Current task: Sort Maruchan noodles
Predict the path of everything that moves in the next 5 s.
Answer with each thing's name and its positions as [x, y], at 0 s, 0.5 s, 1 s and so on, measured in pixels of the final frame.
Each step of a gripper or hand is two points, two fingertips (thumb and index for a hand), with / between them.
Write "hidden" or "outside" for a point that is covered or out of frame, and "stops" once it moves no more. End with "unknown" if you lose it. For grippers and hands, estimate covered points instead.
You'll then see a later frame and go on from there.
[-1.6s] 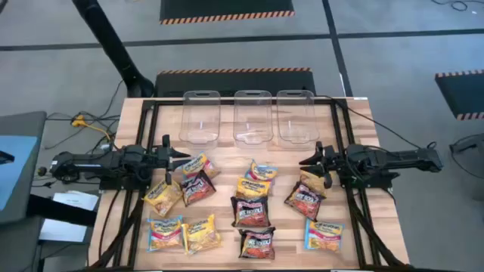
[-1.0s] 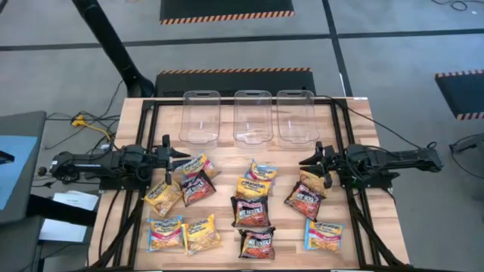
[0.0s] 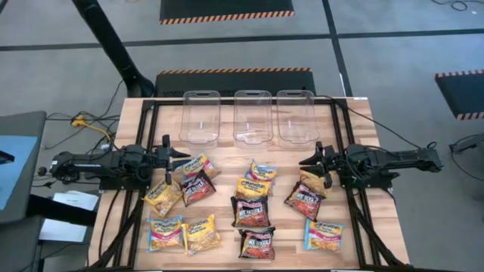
robot's left gripper: [191, 157]/[191, 160] [191, 157]/[191, 160] [191, 157]/[191, 160] [191, 156]/[191, 159] [191, 156]/[191, 159] [190, 151]/[190, 154] [182, 139]/[182, 143] [181, 132]/[181, 136] [193, 133]/[194, 136] [190, 131]/[193, 138] [188, 151]/[190, 157]

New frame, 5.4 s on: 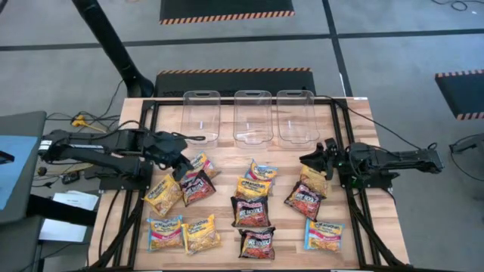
black and red noodle packet: [197, 187] [197, 187] [197, 187] [197, 190] [198, 192] [200, 192] [209, 184] [209, 157] [203, 126] [197, 97] [200, 97]
robot's left gripper: [191, 163]/[194, 169] [193, 173]/[197, 178] [193, 177]/[197, 182] [192, 183]/[196, 189] [193, 185]/[195, 188] [197, 187]/[197, 187] [206, 178]/[206, 178] [204, 150]/[204, 150] [199, 114]/[199, 114] [193, 92]/[193, 92] [198, 93]/[198, 93]
robot's right gripper: [300, 161]/[299, 157] [301, 161]/[300, 157] [300, 161]/[300, 157] [300, 161]/[299, 157] [300, 160]/[299, 157] [300, 158]/[299, 155] [300, 158]/[300, 155] [300, 158]/[300, 155] [300, 158]/[300, 155] [300, 155]/[300, 152] [300, 151]/[301, 148]

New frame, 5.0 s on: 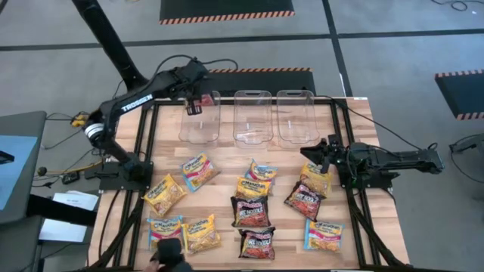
black and red noodle packet: [200, 96] [203, 104] stops
hand on the left: [161, 267]/[156, 261] [169, 264]/[167, 255] [170, 264]/[168, 253] [171, 264]/[169, 252] [168, 262]/[168, 250] [165, 261]/[167, 248] [163, 260]/[166, 246] outside outside outside outside
robot's left gripper: [197, 92]/[197, 92] [202, 99]/[202, 99] [203, 100]/[203, 100] [205, 100]/[205, 100] [203, 99]/[203, 99] [203, 98]/[204, 101] [202, 95]/[203, 98] [209, 86]/[210, 89] [213, 89]/[215, 92] [205, 102]/[206, 105] [203, 110]/[204, 114]
robot's right gripper: [300, 151]/[301, 148] [301, 149]/[301, 146] [301, 149]/[301, 146] [301, 149]/[301, 146] [301, 148]/[301, 146] [301, 148]/[301, 146] [305, 144]/[304, 141] [321, 133]/[319, 126] [313, 131]/[314, 121] [291, 144]/[293, 134] [273, 162]/[274, 153]

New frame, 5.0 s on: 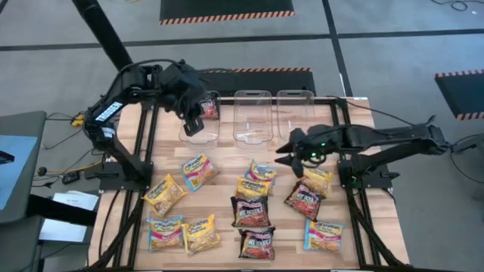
yellow noodle packet: [253, 190] [253, 190] [253, 190] [253, 190] [253, 190] [253, 189] [250, 188] [246, 178] [247, 151] [254, 114] [255, 93]
robot's left gripper: [203, 110]/[204, 114] [198, 121]/[200, 124] [194, 136]/[196, 138] [192, 144]/[194, 147] [192, 145]/[193, 148] [192, 145]/[193, 148] [191, 146]/[192, 149] [190, 146]/[192, 149] [193, 146]/[195, 149] [195, 134]/[197, 136] [191, 124]/[193, 127]
robot's right gripper: [273, 162]/[274, 153] [260, 174]/[262, 164] [254, 184]/[255, 174] [254, 189]/[256, 180] [257, 188]/[258, 182] [258, 186]/[258, 186] [252, 184]/[252, 184] [249, 172]/[249, 171] [251, 140]/[251, 140] [259, 104]/[259, 104] [260, 84]/[260, 84]

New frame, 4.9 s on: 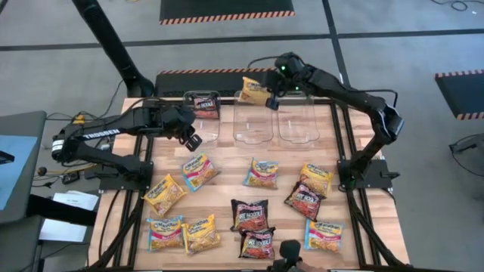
yellow noodle packet: [256, 92] [252, 98] [251, 108] [252, 106] stops
hand on the right: [293, 269]/[299, 262] [287, 261]/[291, 252] [281, 258]/[284, 249] [279, 254]/[283, 244] [278, 250]/[282, 241] [277, 249]/[283, 240] [274, 255]/[280, 247] outside outside outside outside
robot's left gripper: [192, 126]/[194, 128] [192, 119]/[194, 121] [192, 119]/[194, 121] [192, 119]/[194, 121] [192, 119]/[194, 121] [191, 120]/[193, 122] [191, 120]/[193, 122] [194, 126]/[196, 128] [193, 138]/[194, 141] [188, 143]/[189, 146] [187, 146]/[188, 149]
robot's right gripper: [261, 86]/[261, 86] [256, 93]/[256, 93] [254, 102]/[254, 102] [253, 100]/[253, 100] [253, 97]/[253, 95] [253, 98]/[253, 94] [251, 95]/[251, 92] [248, 103]/[248, 100] [254, 121]/[255, 117] [270, 145]/[272, 142] [274, 168]/[275, 164]

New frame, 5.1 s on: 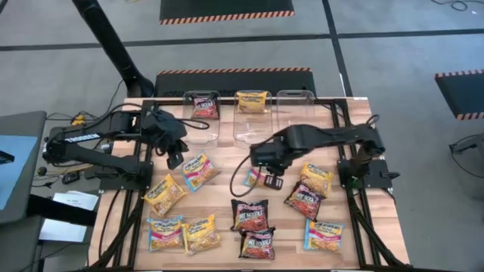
robot's right gripper: [273, 168]/[275, 164] [290, 150]/[292, 146] [302, 144]/[305, 141] [299, 150]/[302, 147] [285, 155]/[287, 152] [278, 158]/[280, 155] [273, 169]/[275, 165] [269, 171]/[270, 168] [265, 170]/[267, 167] stops

